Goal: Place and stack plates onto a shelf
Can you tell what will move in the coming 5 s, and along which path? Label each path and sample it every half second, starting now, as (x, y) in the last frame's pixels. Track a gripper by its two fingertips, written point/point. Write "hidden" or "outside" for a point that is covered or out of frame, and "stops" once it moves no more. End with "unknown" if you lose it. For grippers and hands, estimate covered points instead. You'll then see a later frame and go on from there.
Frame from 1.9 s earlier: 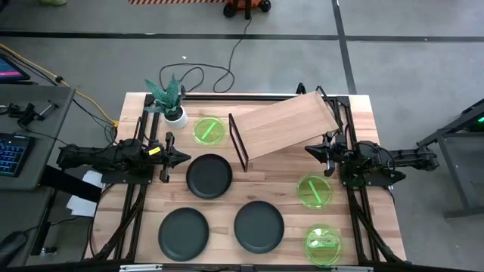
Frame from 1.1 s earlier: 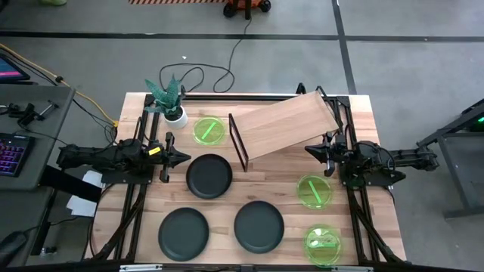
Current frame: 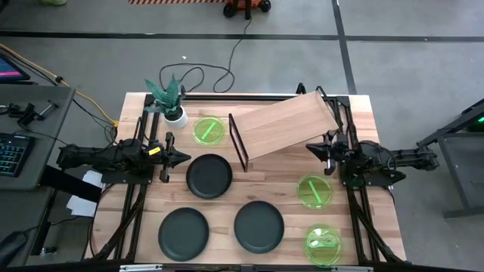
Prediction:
dark gray plate: (259, 227) (259, 227) (259, 227) (259, 227) (259, 227) (268, 233) (276, 235) (281, 221) (295, 158) (306, 108) (306, 112)
robot's right gripper: (307, 145)/(307, 145) (302, 155)/(301, 153) (294, 189)/(297, 184) (279, 210)/(282, 204) (275, 216)/(279, 209) (279, 212)/(279, 211) (283, 212)/(283, 212) (285, 193)/(285, 193) (314, 117)/(314, 117) (330, 109)/(330, 109) (329, 109)/(329, 109)

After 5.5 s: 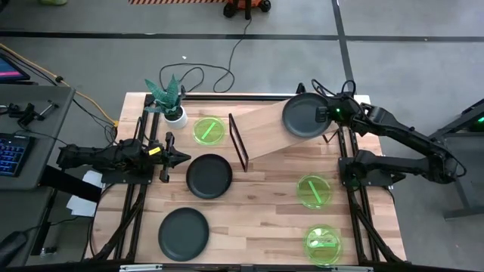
robot's right gripper: (329, 108)/(329, 108) (330, 107)/(330, 107) (324, 106)/(330, 105) (298, 132)/(301, 128) (299, 176)/(300, 171) (301, 202)/(303, 196) (300, 203)/(304, 198) (302, 205)/(306, 200) (304, 202)/(307, 200) stops

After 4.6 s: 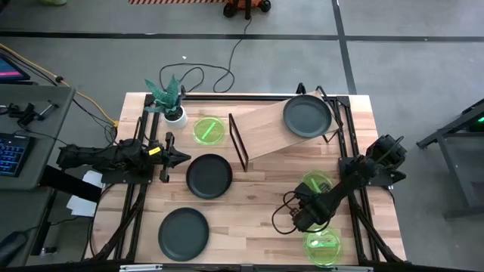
translucent green plate: (317, 187) (318, 188) (317, 188) (317, 188) (317, 188) (317, 188) (317, 186) (311, 185) (307, 186) (300, 189) (287, 195)
robot's right gripper: (305, 201)/(307, 200) (307, 199)/(308, 199) (302, 196)/(302, 196) (299, 196)/(301, 194) (297, 194)/(304, 189) (298, 193)/(304, 189) (305, 188)/(306, 188) (297, 195)/(297, 195) (296, 193)/(296, 193) (311, 186)/(311, 186) (288, 195)/(288, 195)

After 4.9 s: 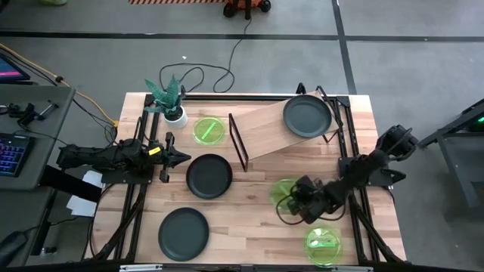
dark gray plate: (307, 116) (307, 116) (307, 116) (307, 116) (307, 116) (307, 116) (307, 116) (304, 113) (302, 109) stops
translucent green plate: (287, 195) (284, 196) (284, 196) (284, 196) (283, 197) (282, 209) (278, 189) (274, 143) (269, 126) (263, 128) (259, 131)
robot's right gripper: (292, 194)/(292, 194) (300, 184)/(300, 184) (298, 183)/(298, 183) (295, 187)/(299, 184) (295, 191)/(298, 189) (293, 197)/(293, 197) (286, 178)/(287, 178) (300, 123)/(300, 123) (286, 120)/(286, 120) (278, 119)/(278, 119) (272, 117)/(272, 117)

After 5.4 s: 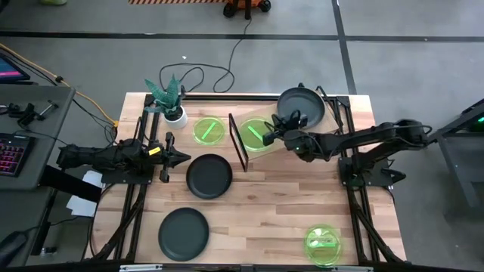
dark gray plate: (301, 108) (301, 108) (301, 108) (301, 108) (301, 108) (301, 108) (301, 108) (301, 108) (301, 111) (302, 116) (302, 118)
robot's right gripper: (272, 116)/(272, 116) (261, 136)/(261, 136) (256, 139)/(256, 139) (258, 132)/(258, 132) (258, 134)/(258, 134) (262, 126)/(262, 126) (283, 107)/(283, 107) (304, 108)/(304, 108) (306, 113)/(306, 113) (305, 119)/(305, 119) (312, 118)/(312, 118)

